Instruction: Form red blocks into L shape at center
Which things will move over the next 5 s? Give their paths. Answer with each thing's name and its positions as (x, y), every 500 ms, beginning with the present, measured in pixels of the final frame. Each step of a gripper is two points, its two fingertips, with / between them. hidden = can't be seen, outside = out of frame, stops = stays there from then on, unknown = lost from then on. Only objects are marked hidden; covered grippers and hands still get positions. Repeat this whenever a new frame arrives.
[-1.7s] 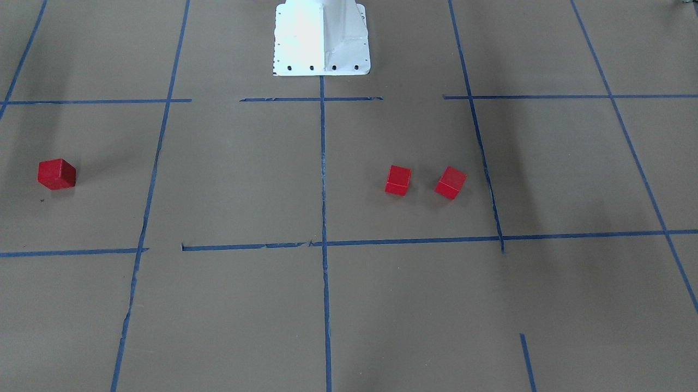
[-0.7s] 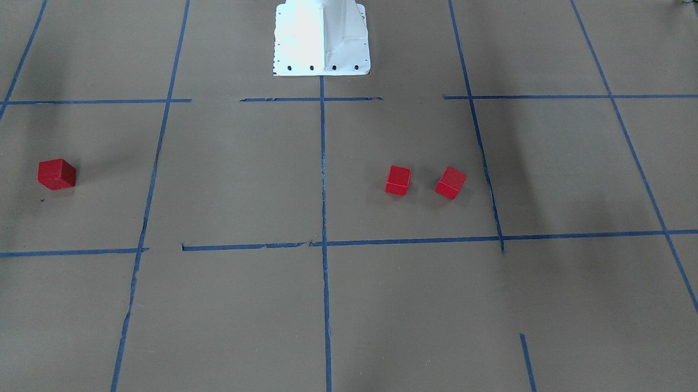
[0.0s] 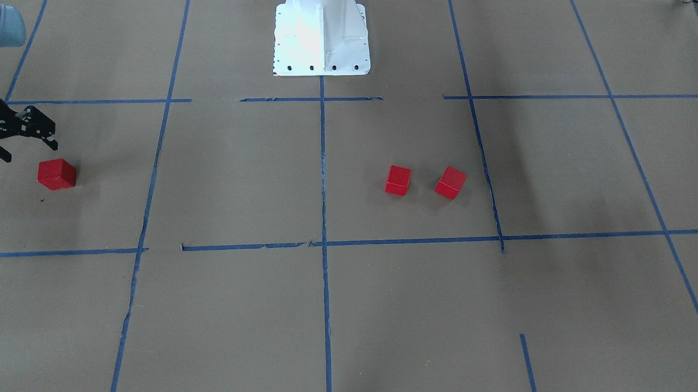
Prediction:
red block: (57, 174) (57, 174) (57, 174) (72, 174) (96, 174) (170, 169) (250, 163) (316, 157) (321, 155) stops
robot's right gripper: (56, 150)/(14, 161) (72, 163)/(32, 173) (76, 171)/(37, 180) (75, 179)/(52, 184) (108, 177)/(83, 182) (230, 177)/(206, 179) (304, 178)/(281, 178) (331, 165)/(309, 164) (337, 162)/(316, 161) (344, 159)/(310, 158) (335, 164)/(296, 165)

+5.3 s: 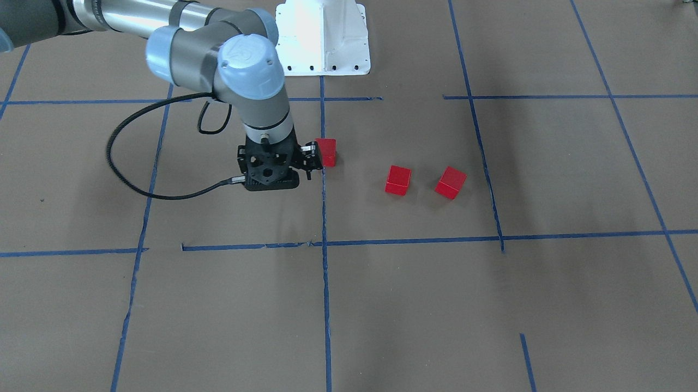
red block: (398, 181) (398, 181) (398, 181) (398, 181) (398, 181) (398, 181) (398, 181) (395, 181) (388, 180) (381, 180) (354, 180)
robot's left gripper: outside outside (690, 158)/(648, 140) (579, 165)/(540, 147) (478, 173)/(440, 161) (429, 169)/(391, 164) (419, 174)/(382, 172) (417, 184)/(380, 181) (410, 187)/(382, 185) (395, 188)/(373, 188) (364, 191)/(342, 192)
robot's right gripper: (305, 180)/(263, 182) (180, 217)/(130, 228) outside outside outside stops

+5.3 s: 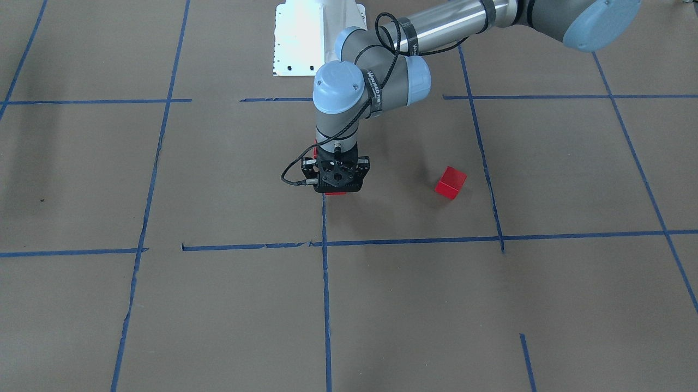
red block: (336, 181) (330, 175) (324, 170) stops
robot's left gripper: (346, 188)/(324, 189) (336, 180)/(315, 179) (336, 178)/(315, 178) (336, 178)/(314, 178) (336, 178)/(315, 178) (336, 178)/(314, 178) (335, 178)/(314, 178) (335, 178)/(314, 178) (337, 178)/(313, 177) (341, 177)/(306, 176) (353, 185)/(314, 184)

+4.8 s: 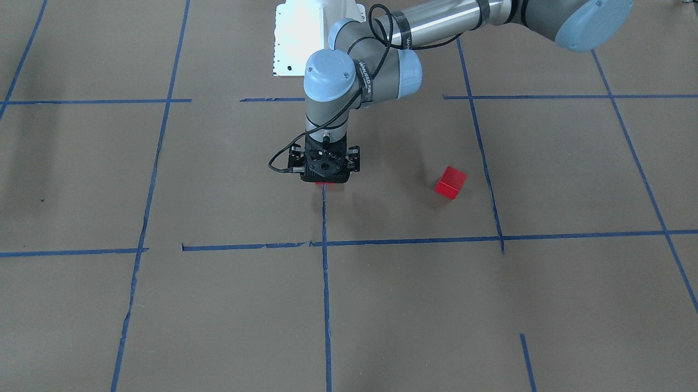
red block: (450, 183) (450, 183) (450, 183) (449, 183) (445, 182) (442, 181) (434, 176) (413, 161) (395, 160) (373, 165) (361, 167)
robot's left gripper: (343, 179)/(305, 178) (386, 191)/(346, 189) (453, 194)/(414, 185) (472, 193)/(435, 181) (466, 190)/(430, 179) (462, 188)/(428, 178) (445, 181)/(423, 177) (424, 157)/(403, 165) (403, 151)/(396, 170) (376, 157)/(376, 178) (361, 161)/(361, 180)

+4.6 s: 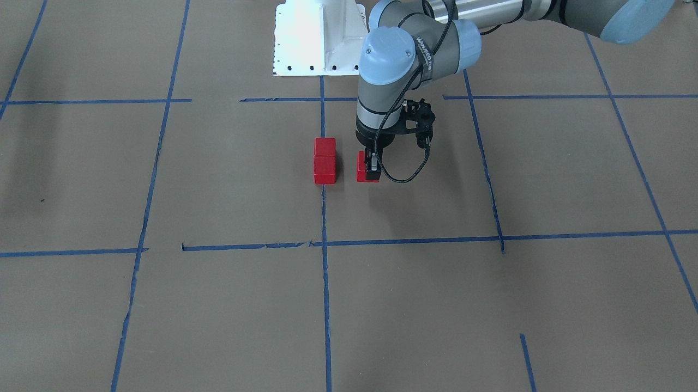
red block: (369, 167) (359, 167) (349, 167) stops
robot's left gripper: (371, 159)/(371, 179) (359, 159)/(358, 179) (349, 158)/(348, 177) (347, 161)/(346, 180) (348, 162)/(347, 180) (348, 162)/(347, 181) (346, 163)/(346, 182) (347, 164)/(347, 182) (348, 157)/(347, 186) (351, 151)/(348, 183) (391, 133)/(376, 164)

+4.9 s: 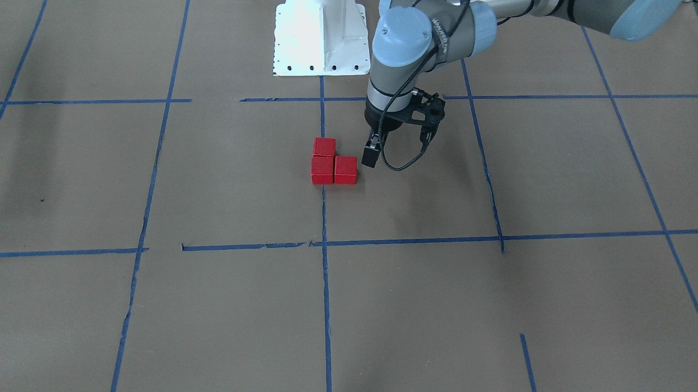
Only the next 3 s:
robot's left gripper: (384, 134)/(371, 166) (459, 133)/(431, 155) (566, 151)/(526, 158) (696, 149)/(650, 144) outside stops

